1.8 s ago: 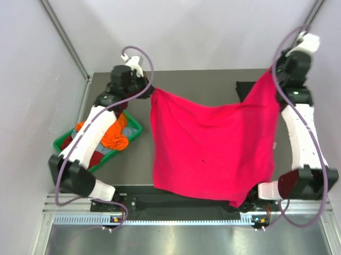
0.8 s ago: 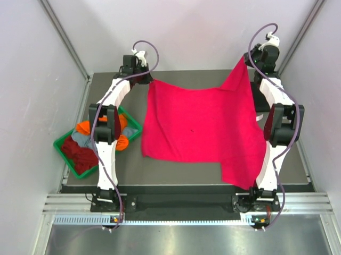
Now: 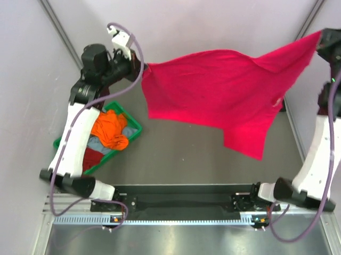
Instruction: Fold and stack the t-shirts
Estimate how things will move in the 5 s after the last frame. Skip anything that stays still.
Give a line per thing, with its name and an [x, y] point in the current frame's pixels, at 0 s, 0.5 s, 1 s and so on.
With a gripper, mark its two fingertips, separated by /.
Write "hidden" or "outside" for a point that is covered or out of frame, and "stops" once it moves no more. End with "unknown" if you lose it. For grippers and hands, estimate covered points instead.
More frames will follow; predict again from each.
bright pink t-shirt: [230, 91] [234, 126] [222, 136] [211, 142] [211, 132] [211, 127] [211, 128] [210, 132] [210, 136] stops
robot's left gripper: [146, 65]/[146, 65] [124, 93]/[124, 93] [139, 67]/[139, 67] [153, 94]/[153, 94] [146, 91]/[146, 91] [149, 85]/[149, 85] [146, 92]/[146, 92] [144, 98]/[144, 98] [147, 105]/[147, 105] [143, 112]/[143, 112] [143, 113]/[143, 113]
robot's right gripper: [327, 29]/[327, 29] outside outside [255, 74]/[255, 74] [246, 61]/[246, 61] [251, 58]/[251, 58] [257, 69]/[257, 69] [262, 84]/[262, 84] [267, 108]/[267, 108] [266, 123]/[266, 123] [267, 128]/[267, 128]

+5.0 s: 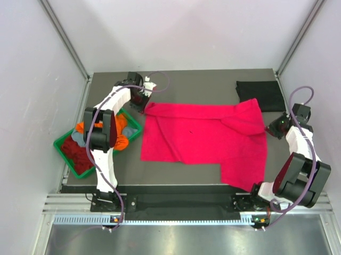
robot's left gripper: [144, 114]/[144, 114] [148, 120]/[150, 121] [146, 96]/[150, 97] [151, 106]/[156, 107] [149, 104]/[154, 105] [152, 103]/[152, 103] [152, 103]/[152, 103] [150, 102]/[152, 102] [137, 91]/[140, 91] [147, 103]/[150, 104] [159, 112]/[159, 112]
robot's right gripper: [267, 129]/[267, 129] [268, 132]/[268, 133] [268, 128]/[271, 132] [257, 115]/[264, 121] [254, 101]/[263, 105] [252, 102]/[260, 104] [256, 103]/[256, 103] [263, 100]/[263, 100] [272, 101]/[272, 101] [271, 95]/[272, 95] [270, 100]/[275, 104]

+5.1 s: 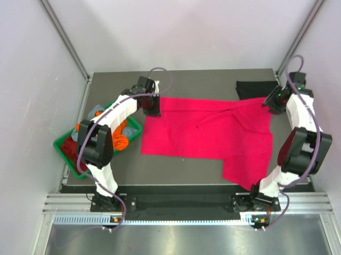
robot's left gripper: [160, 117]/[160, 117] [151, 138]/[151, 138] [146, 141]/[147, 141] [145, 95]/[148, 94] [150, 105]/[154, 105] [153, 109]/[157, 108] [156, 108]/[156, 108] [155, 104]/[155, 104] [153, 105]/[153, 105] [151, 105]/[151, 105] [150, 106]/[150, 106]
robot's right gripper: [262, 107]/[268, 111] [232, 149]/[237, 152] [238, 155]/[243, 158] [235, 127]/[243, 129] [235, 124]/[243, 125] [239, 123]/[247, 123] [245, 124]/[247, 124] [248, 122]/[248, 122] [248, 124]/[248, 124] [246, 126]/[246, 126] [244, 130]/[244, 130]

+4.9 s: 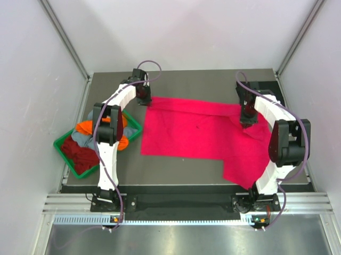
robot's left gripper: [150, 106]/[150, 106] [149, 106]/[149, 106] [149, 108]/[149, 108] [147, 110]/[147, 110] [145, 108]/[148, 107] [155, 104]/[158, 104] [146, 110]/[151, 109] stops
robot's right gripper: [245, 128]/[245, 128] [244, 131]/[244, 131] [244, 133]/[244, 133] [242, 135]/[242, 135] [246, 131]/[248, 131] [235, 130]/[236, 129] [228, 132]/[230, 131] [233, 135]/[234, 135] stops

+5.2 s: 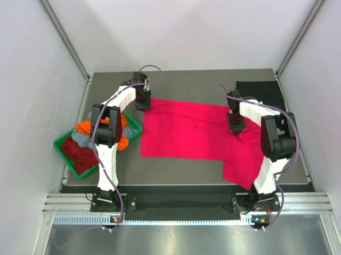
robot's left gripper: [145, 111]/[150, 111] [145, 111]/[150, 111] [145, 111]/[149, 111] [145, 110]/[149, 110] [175, 106]/[180, 106] [209, 127]/[212, 127] [214, 134]/[218, 134] [215, 135]/[218, 136] [214, 135]/[218, 135] [207, 134]/[212, 135] [167, 105]/[172, 104]
robot's right gripper: [236, 135]/[236, 135] [232, 134]/[232, 134] [226, 136]/[226, 136] [221, 134]/[224, 135] [255, 123]/[260, 127] [260, 137]/[264, 140] [259, 138]/[263, 141] [260, 140]/[260, 140] [263, 141]/[263, 141] [268, 146]/[268, 146] [268, 149]/[268, 149]

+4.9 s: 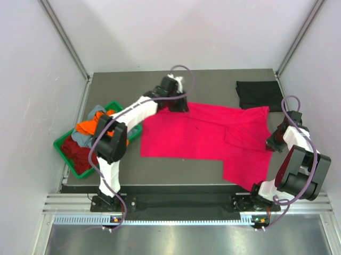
robot's left gripper: [183, 111]/[188, 111] [146, 104]/[150, 103] [145, 109]/[148, 108] [146, 112]/[149, 111] [148, 110]/[148, 110] [147, 111]/[147, 111] [146, 106]/[146, 106] [146, 113]/[146, 113] [143, 104]/[147, 104] [149, 105]/[152, 105] [149, 104]/[151, 104]
robot's right gripper: [268, 149]/[268, 149] [267, 147]/[267, 147] [267, 147]/[267, 147] [267, 146]/[267, 146] [269, 146]/[269, 146] [270, 146]/[270, 146] [271, 146]/[271, 146] [272, 146]/[272, 146] [271, 146]/[272, 147] [252, 125]/[256, 128] [222, 130]/[226, 130]

